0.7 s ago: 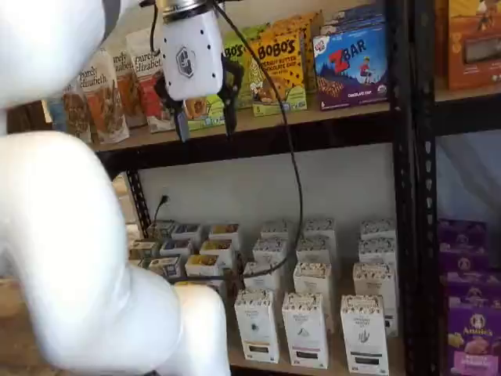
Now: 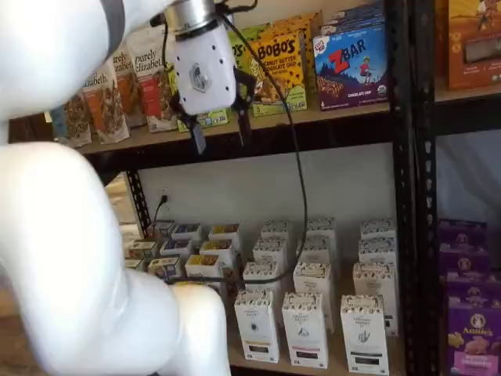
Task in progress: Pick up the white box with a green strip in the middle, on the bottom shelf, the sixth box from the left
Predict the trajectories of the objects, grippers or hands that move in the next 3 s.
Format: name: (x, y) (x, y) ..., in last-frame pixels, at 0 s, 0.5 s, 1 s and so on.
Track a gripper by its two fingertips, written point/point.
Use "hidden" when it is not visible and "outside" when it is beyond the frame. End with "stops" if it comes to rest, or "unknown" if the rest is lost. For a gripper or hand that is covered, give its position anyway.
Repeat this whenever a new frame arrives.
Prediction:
gripper: (202, 145)/(244, 137) (228, 183)/(268, 177) (251, 233)/(290, 231) (270, 275)/(307, 274) (283, 298)/(317, 297) (294, 307)/(327, 305) (305, 306)/(337, 303)

